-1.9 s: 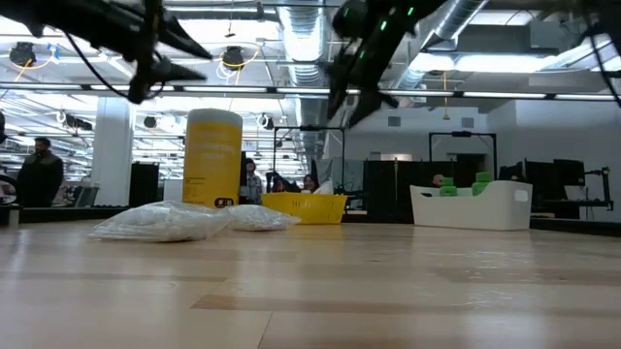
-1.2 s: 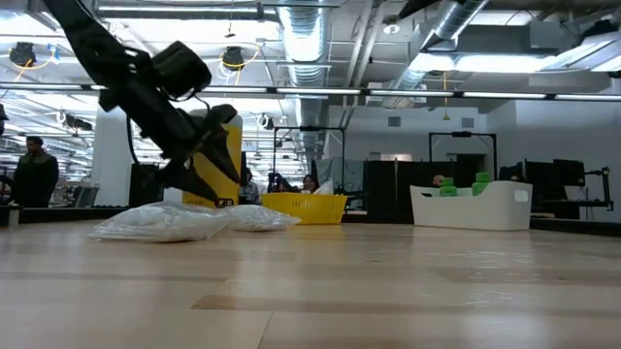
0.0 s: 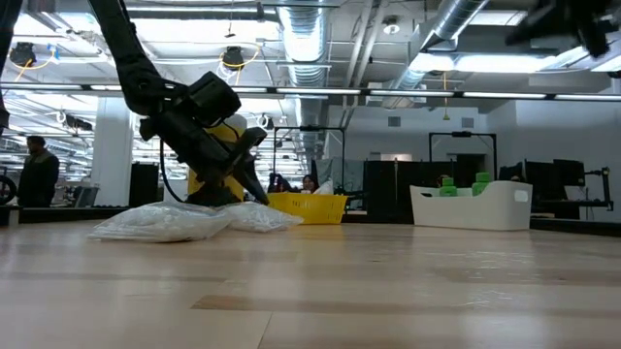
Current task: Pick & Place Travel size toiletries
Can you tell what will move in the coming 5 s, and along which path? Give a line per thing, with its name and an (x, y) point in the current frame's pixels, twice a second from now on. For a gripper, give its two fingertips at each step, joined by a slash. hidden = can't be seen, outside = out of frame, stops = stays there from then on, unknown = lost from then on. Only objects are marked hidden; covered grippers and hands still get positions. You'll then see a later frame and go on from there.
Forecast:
small clear plastic bag: (258, 217) (260, 215) (271, 150) (289, 123) (294, 128) (295, 138) (297, 146) (298, 157) (301, 172) (300, 173) (296, 199)
robot's left gripper: (256, 216)/(268, 204) (263, 208)/(263, 207) (277, 120)/(277, 120) (284, 91)/(284, 91) (306, 98)/(306, 98) (300, 113)/(300, 113) (306, 130)/(306, 130) (298, 138)/(298, 138) (301, 144)/(301, 144) (300, 145)/(302, 144) (297, 112)/(309, 108)
robot's right gripper: (506, 36)/(507, 37) (518, 90)/(518, 90) (533, 75)/(533, 75) outside outside (517, 56)/(517, 56) (502, 73)/(502, 73) stops

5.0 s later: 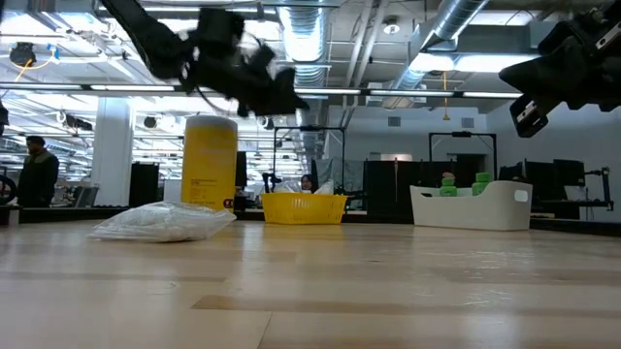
clear bag with white contents: (161, 222) (161, 222) (161, 222) (161, 222) (158, 223) (146, 222) (181, 206) (232, 177) (283, 149) (292, 168) (292, 186)
robot's left gripper: (297, 112)/(309, 108) (256, 71)/(263, 55) (218, 149)/(214, 135) (243, 200)/(230, 185) (233, 233)/(220, 223) (224, 235)/(223, 235) (245, 185)/(245, 185) (286, 113)/(286, 113) (304, 108)/(304, 108) (311, 158)/(311, 158) (317, 162)/(319, 161)

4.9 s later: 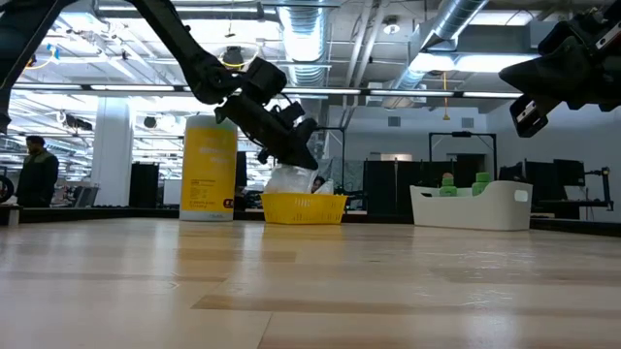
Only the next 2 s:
robot's left gripper: (316, 166)/(317, 166) (313, 98)/(322, 89) (228, 17)/(228, 16) (185, 80)/(185, 80) (184, 80)/(184, 80)

